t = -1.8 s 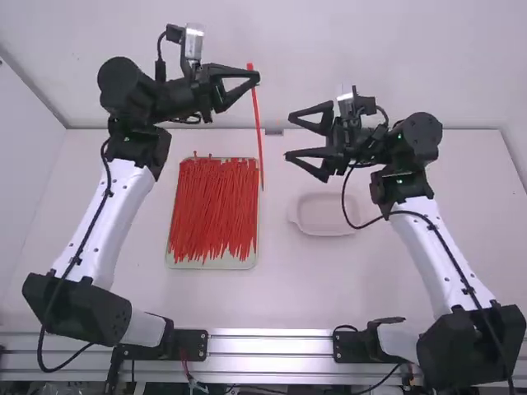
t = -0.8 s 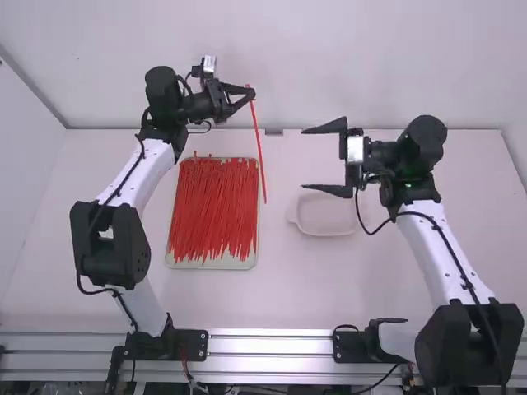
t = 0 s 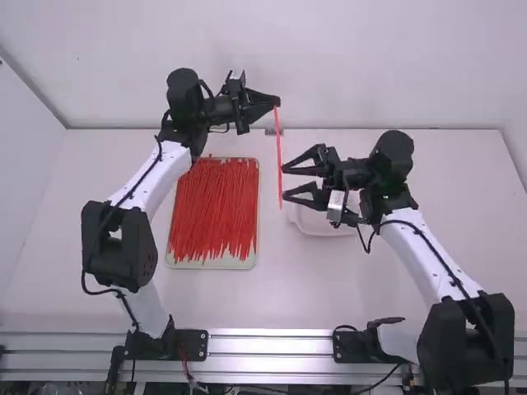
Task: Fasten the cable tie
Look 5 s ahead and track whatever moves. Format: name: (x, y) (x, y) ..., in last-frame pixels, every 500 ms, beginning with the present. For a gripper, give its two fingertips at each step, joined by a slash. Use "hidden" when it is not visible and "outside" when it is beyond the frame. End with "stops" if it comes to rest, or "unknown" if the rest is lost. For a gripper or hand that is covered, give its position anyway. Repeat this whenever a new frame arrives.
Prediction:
red cable tie: (279, 156) (282, 156) (284, 156) (286, 155) (285, 146) (284, 138) stops
robot's left gripper: (279, 100)/(279, 100) (283, 100)/(283, 100) (285, 102)/(285, 102) (289, 103)/(289, 103) (290, 108)/(290, 108) (289, 110)/(289, 110) (287, 100)/(287, 100) (287, 99)/(287, 99) (287, 110)/(287, 110) stops
robot's right gripper: (284, 195)/(283, 170) (284, 187)/(284, 179) (283, 182)/(283, 176) (283, 178)/(283, 178) (282, 181)/(282, 181) (281, 172)/(281, 172) (304, 136)/(304, 136) (288, 152)/(288, 152) (280, 156)/(280, 156) (276, 154)/(276, 154) (277, 151)/(277, 151)

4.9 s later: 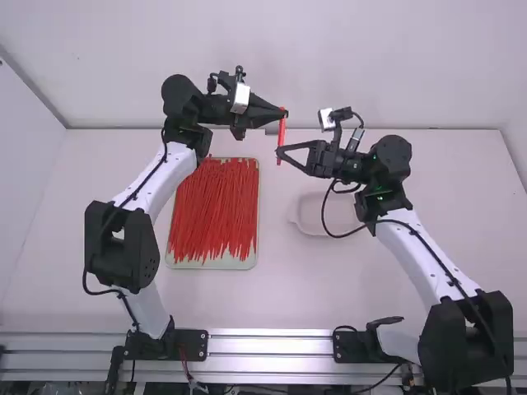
red cable tie: (281, 136) (281, 137) (279, 137) (281, 138) (279, 137) (280, 137) (281, 137) (282, 139) (287, 137) (291, 135) (293, 137)
robot's left gripper: (288, 114)/(288, 114) (287, 117)/(287, 117) (287, 117)/(287, 117) (291, 119)/(291, 119) (288, 117)/(288, 117) (287, 117)/(287, 117) (290, 117)/(290, 117) (290, 121)/(290, 121) (296, 128)/(296, 128) (297, 126)/(297, 126) (306, 129)/(306, 129)
robot's right gripper: (278, 151)/(278, 151) (277, 150)/(277, 150) (274, 152)/(274, 152) (275, 151)/(275, 151) (275, 151)/(275, 151) (275, 151)/(275, 151) (276, 151)/(276, 151) (278, 150)/(278, 150) (280, 145)/(280, 145) (288, 138)/(288, 138) (296, 132)/(296, 132)

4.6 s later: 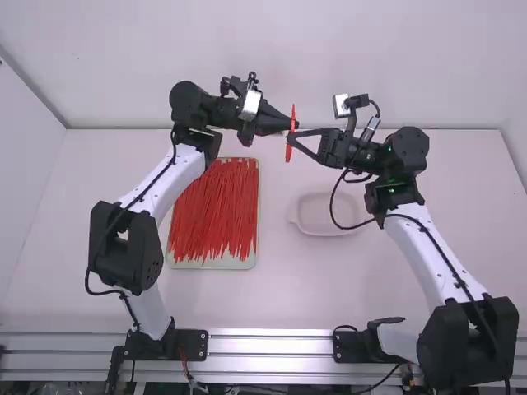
red cable tie: (291, 134) (294, 137) (296, 140) (298, 144) (299, 149) (301, 153) (303, 158) (305, 162) (308, 151) (311, 130) (314, 115)
robot's left gripper: (298, 126)/(298, 126) (305, 130)/(305, 130) (304, 136)/(304, 136) (308, 144)/(308, 144) (308, 146)/(308, 146) (307, 151)/(307, 151) (300, 185)/(300, 185) (294, 201)/(294, 201) (295, 198)/(295, 198) (301, 161)/(301, 161) (301, 153)/(301, 153)
robot's right gripper: (289, 137)/(289, 137) (297, 131)/(297, 130) (307, 127)/(307, 127) (309, 123)/(308, 124) (302, 126)/(302, 126) (301, 131)/(301, 131) (303, 134)/(303, 134) (313, 131)/(313, 131) (328, 124)/(326, 126) (321, 138)/(319, 140) (300, 139)/(299, 139)

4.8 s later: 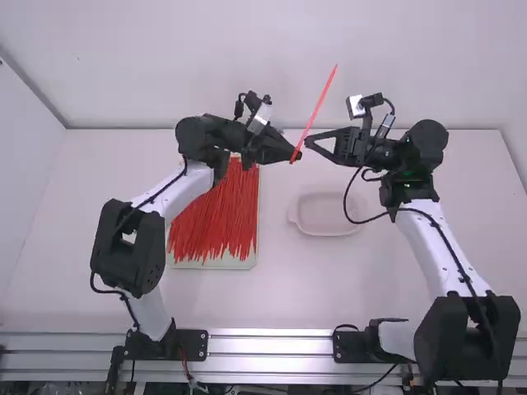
red cable tie: (314, 117) (313, 112) (318, 110) (341, 119) (346, 155) (341, 175) (334, 188) (327, 202) (329, 207) stops
robot's left gripper: (300, 155)/(300, 155) (302, 150)/(302, 150) (307, 139)/(300, 158) (286, 134)/(281, 148) (278, 170)/(283, 175) (279, 179)/(287, 189) (279, 178)/(287, 188) (275, 175)/(283, 185) (262, 169)/(273, 179) (243, 170)/(259, 182) (217, 165)/(236, 172)
robot's right gripper: (307, 140)/(305, 141) (299, 136)/(299, 136) (296, 137)/(296, 137) (329, 140)/(329, 140) (332, 177)/(332, 177) (327, 198)/(327, 198) (317, 210)/(318, 210) (319, 212)/(340, 220) (318, 200)/(349, 207) (338, 210)/(372, 219) (364, 205)/(394, 212)

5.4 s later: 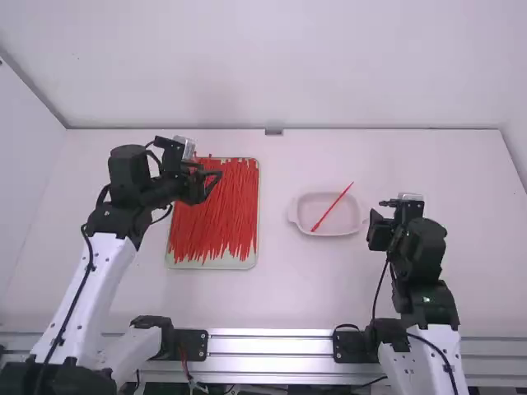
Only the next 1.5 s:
robot's left gripper: (205, 166)/(222, 174) (184, 177)/(193, 179) (171, 209)/(171, 209) (174, 227)/(174, 227)
robot's right gripper: (372, 210)/(394, 211) (379, 215)/(388, 215) (378, 226)/(378, 226) (380, 225)/(380, 225)

